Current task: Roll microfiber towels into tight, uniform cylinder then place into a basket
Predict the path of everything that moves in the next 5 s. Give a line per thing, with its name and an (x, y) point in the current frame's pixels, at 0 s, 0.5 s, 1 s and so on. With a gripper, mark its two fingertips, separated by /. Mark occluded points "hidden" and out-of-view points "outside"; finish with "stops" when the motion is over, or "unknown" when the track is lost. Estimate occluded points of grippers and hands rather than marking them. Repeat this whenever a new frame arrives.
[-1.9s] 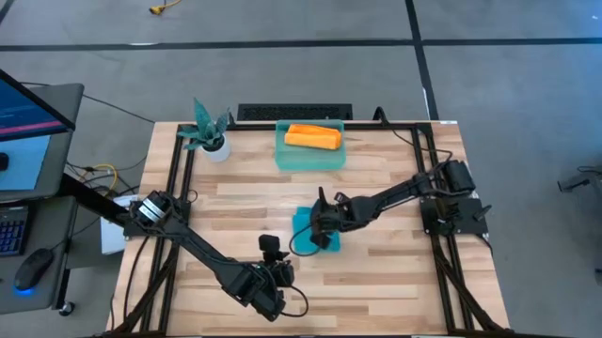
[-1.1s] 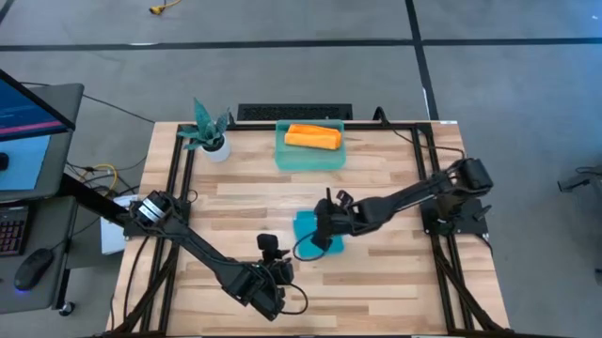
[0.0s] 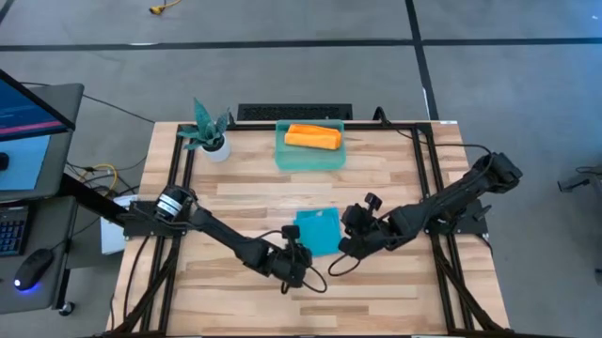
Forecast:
teal microfiber towel: (317, 232) (315, 233) (307, 232) stops
robot's left gripper: (310, 251)/(310, 252) (299, 252)/(299, 252) (292, 252)/(292, 252) (279, 248)/(279, 248) (270, 258)/(270, 258) (272, 261)/(272, 263) (275, 257)/(275, 269) (283, 258)/(282, 270) (287, 254)/(286, 266) (293, 252)/(292, 264) (292, 246)/(292, 257)
robot's right gripper: (340, 220)/(344, 214) (340, 221)/(344, 215) (340, 221)/(344, 215) (339, 234)/(341, 227) (325, 266)/(325, 257) (333, 286)/(332, 277) (331, 276)/(329, 260) (323, 274)/(321, 260) (319, 264)/(319, 250) (322, 258)/(322, 245) (323, 256)/(323, 243)

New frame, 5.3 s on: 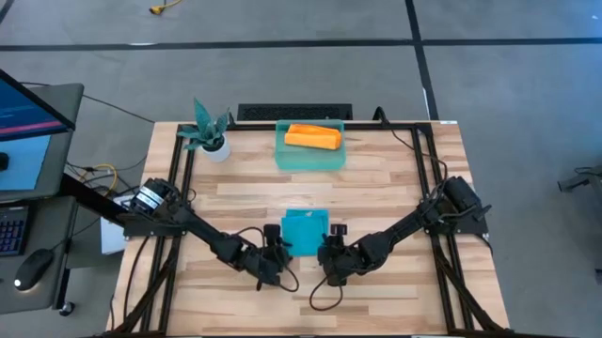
teal microfiber towel: (305, 232) (306, 235) (305, 240) (303, 247) (299, 249) (292, 243) (291, 241) (291, 242) (289, 240) (287, 239) (284, 239)
robot's left gripper: (290, 243)/(290, 254) (288, 246)/(288, 251) (284, 258)/(284, 259) (278, 265)/(279, 266) (278, 266)/(278, 267) (280, 265)/(280, 266) (280, 263)/(280, 264) (278, 270)/(278, 271) (277, 267)/(277, 267) stops
robot's right gripper: (322, 257)/(323, 244) (322, 255)/(323, 248) (319, 265)/(319, 265) (313, 279)/(314, 278) (312, 269)/(312, 268) (311, 252)/(312, 251) (308, 242)/(308, 241) (314, 274)/(314, 274) (307, 255)/(307, 255) (306, 240)/(306, 239) (303, 237)/(303, 236)

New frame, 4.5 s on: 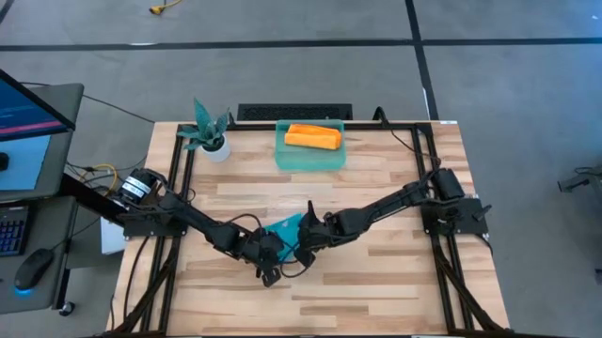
robot's left gripper: (278, 264)/(279, 265) (278, 263)/(278, 264) (278, 259)/(279, 266) (274, 256)/(275, 265) (283, 269)/(282, 278) (280, 255)/(281, 264) (274, 248)/(276, 256) (272, 250)/(273, 258) stops
robot's right gripper: (306, 240)/(306, 239) (303, 237)/(303, 236) (303, 237)/(303, 237) (303, 238)/(303, 237) (303, 237)/(303, 237) (303, 239)/(303, 238) (303, 240)/(304, 239) (302, 242)/(303, 240) (303, 236)/(303, 234) (320, 227)/(320, 225) (330, 251)/(331, 248)

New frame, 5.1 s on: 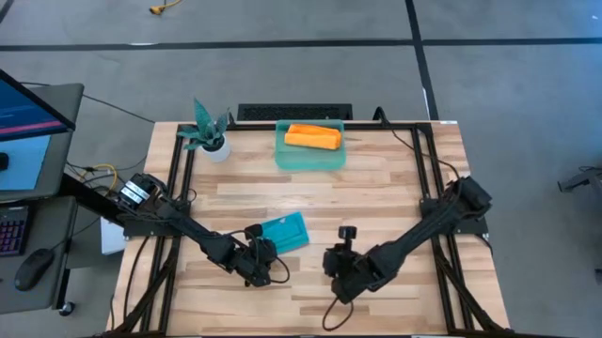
teal microfiber towel: (284, 234) (281, 238) (279, 245) (279, 245) (278, 244) (277, 244) (277, 246) stops
robot's left gripper: (270, 251)/(271, 259) (267, 255)/(267, 263) (263, 261)/(262, 269) (262, 261)/(262, 270) (262, 261)/(262, 270) (263, 261)/(263, 269) (264, 259)/(264, 267) (262, 259)/(261, 267) (259, 264)/(258, 272) (269, 278)/(267, 286) (266, 273)/(264, 280)
robot's right gripper: (327, 252)/(327, 248) (309, 261)/(309, 254) (297, 277)/(295, 266) (296, 264)/(294, 251) (296, 257)/(296, 245) (295, 256)/(295, 247) (297, 259)/(297, 258) stops

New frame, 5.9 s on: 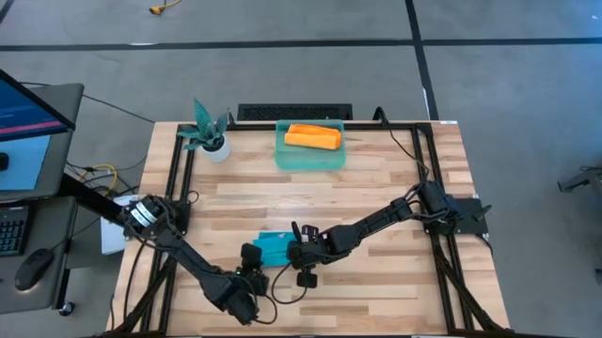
teal microfiber towel: (276, 249) (276, 248) (278, 246) (279, 248) (281, 271) (284, 271) (286, 269) (288, 265) (289, 270) (289, 267) (289, 261)
robot's left gripper: (263, 261)/(261, 269) (263, 257)/(261, 265) (261, 246)/(261, 253) (258, 251)/(259, 252) (259, 278)/(259, 279) (257, 279)/(257, 280) (262, 275)/(262, 276) (263, 266)/(264, 266) (260, 274)/(260, 275) (254, 276)/(255, 276) (259, 261)/(259, 262)
robot's right gripper: (297, 262)/(297, 261) (297, 263)/(298, 262) (298, 265)/(298, 264) (299, 272)/(299, 271) (305, 294)/(304, 293) (306, 291)/(306, 290) (308, 295)/(308, 295) (308, 290)/(308, 289) (307, 296)/(307, 296) (304, 287)/(304, 286) (304, 285)/(304, 285)

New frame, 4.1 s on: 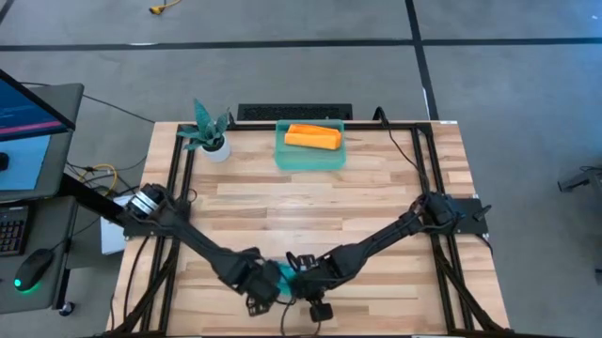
teal microfiber towel: (289, 278) (289, 265) (289, 260) (283, 251) (281, 248) (280, 247) (279, 246) (278, 246) (278, 246) (275, 245) (272, 246)
robot's left gripper: (258, 282)/(258, 283) (254, 273)/(254, 273) (260, 260)/(260, 260) (252, 252)/(252, 252) (252, 252)/(253, 253) (252, 253)/(253, 254) (251, 254)/(251, 255) (251, 254)/(251, 255) (250, 250)/(252, 258) (250, 249)/(251, 257) (246, 255)/(247, 263)
robot's right gripper: (307, 304)/(307, 303) (304, 286)/(304, 286) (304, 285)/(304, 284) (309, 287)/(309, 277) (287, 279)/(284, 271) (290, 270)/(285, 258) (292, 260)/(289, 249) (293, 258)/(291, 249) (293, 258)/(292, 251) (294, 259)/(293, 253) (295, 260)/(294, 255)

